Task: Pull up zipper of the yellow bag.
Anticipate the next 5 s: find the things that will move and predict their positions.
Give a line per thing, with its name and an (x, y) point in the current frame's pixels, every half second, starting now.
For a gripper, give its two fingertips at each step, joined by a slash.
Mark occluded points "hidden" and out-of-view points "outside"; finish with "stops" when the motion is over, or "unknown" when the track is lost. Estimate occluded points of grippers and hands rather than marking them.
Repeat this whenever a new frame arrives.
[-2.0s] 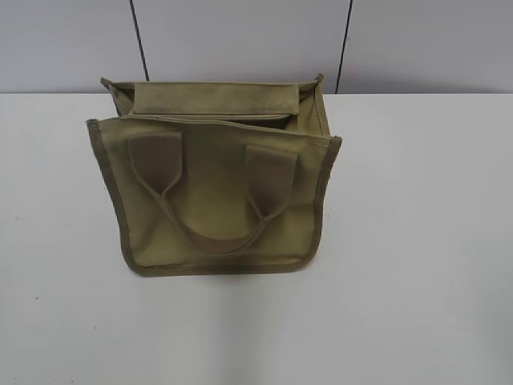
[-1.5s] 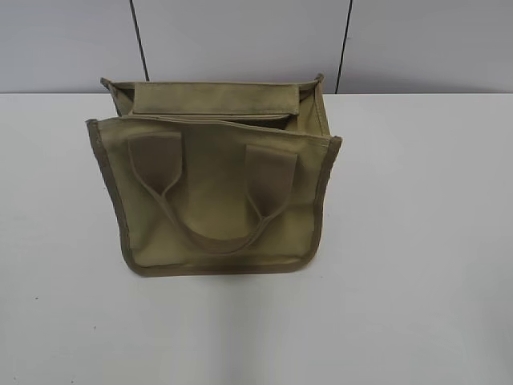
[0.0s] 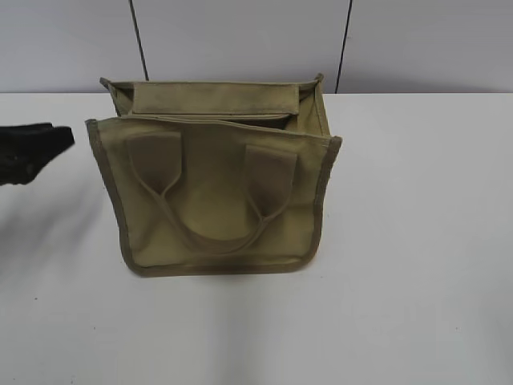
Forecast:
robot's left gripper: (52, 129)/(68, 133) (114, 180)/(120, 190) (142, 178)/(148, 189) (142, 169)/(142, 170) (124, 154)/(124, 154) (88, 116)/(89, 116) (82, 77)/(82, 77) (81, 61)/(81, 61) (84, 63)/(84, 63) (85, 66)/(85, 66) (89, 65)/(89, 65)
robot's right gripper: outside outside outside outside outside outside outside (490, 100)/outside (212, 69)/(266, 77) (76, 88)/(120, 98) (70, 101)/(102, 110)

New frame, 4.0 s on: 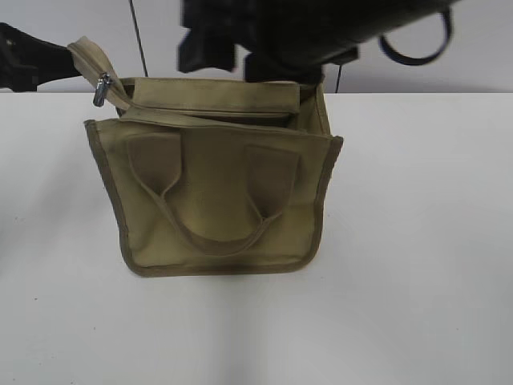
robot's left gripper: (85, 64)/(85, 64) (85, 66)/(85, 66) (89, 64)/(89, 65) (91, 64)/(91, 64) (91, 61)/(91, 61) (88, 59)/(88, 59) (86, 56)/(86, 56) (88, 57)/(88, 57) (90, 57)/(90, 57) (88, 54)/(88, 54) (85, 63)/(85, 63)
robot's right gripper: (191, 65)/(248, 73) (75, 91)/(118, 100) (72, 104)/(103, 112) (86, 102)/(114, 110) (112, 92)/(112, 92) (116, 102)/(116, 102) (172, 104)/(172, 104) (91, 80)/(124, 86) (100, 93)/(120, 97) (97, 95)/(105, 96) (127, 82)/(135, 85)

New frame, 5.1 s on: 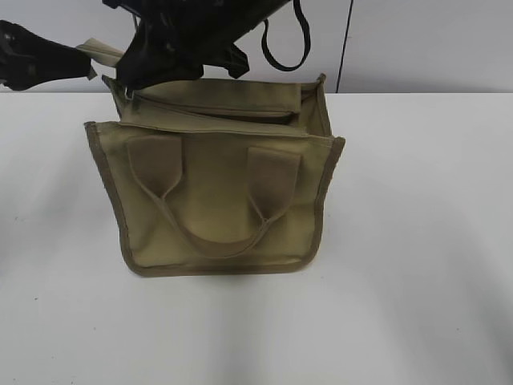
robot's left gripper: (85, 64)/(85, 64) (74, 58)/(74, 58) (75, 58)/(75, 58) (76, 58)/(76, 58) (75, 58)/(75, 58) (71, 55)/(71, 55) (71, 55)/(71, 55) (71, 55)/(71, 55) (72, 55)/(72, 55) stops
robot's right gripper: (127, 79)/(135, 83) (118, 96)/(126, 99) (118, 96)/(125, 99) (113, 100)/(121, 104) (111, 97)/(121, 101) (111, 102)/(122, 106) (118, 101)/(118, 101) (125, 110)/(125, 110) (132, 105)/(132, 105) (116, 107)/(122, 108) (108, 95)/(125, 99)

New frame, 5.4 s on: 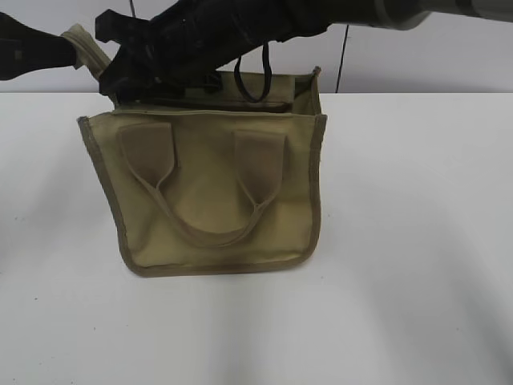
yellow canvas zipper bag: (208, 171) (208, 171) (207, 170) (206, 170) (210, 171) (215, 173) (221, 172) (226, 167) (226, 167) (222, 173) (224, 174)
robot's left gripper: (75, 54)/(75, 54) (75, 54)/(75, 54) (75, 55)/(75, 55) (75, 56)/(75, 56) (67, 53)/(67, 53) (64, 51)/(64, 51) (65, 52)/(65, 52) (66, 51)/(66, 51) (67, 51)/(67, 51) (61, 55)/(79, 55) (54, 161)/(78, 155)
robot's right gripper: (99, 86)/(116, 92) (92, 84)/(111, 93) (102, 95)/(114, 101) (105, 96)/(112, 99) (113, 86)/(120, 90) (151, 103)/(158, 107) (233, 124)/(240, 124) (291, 104)/(297, 102) (322, 79)/(327, 77) (310, 81)/(333, 76) (325, 34)/(360, 27)

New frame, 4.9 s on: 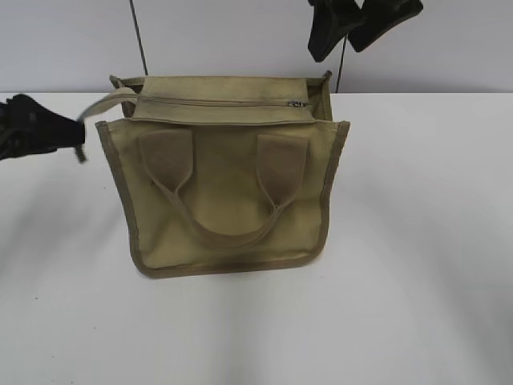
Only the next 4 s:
robot's left gripper: (60, 139)/(83, 134) (1, 125)/(30, 119) outside outside outside/(11, 259) outside outside outside outside
robot's right gripper: (316, 56)/(350, 49) (413, 57)/(452, 43) outside outside outside outside outside outside outside

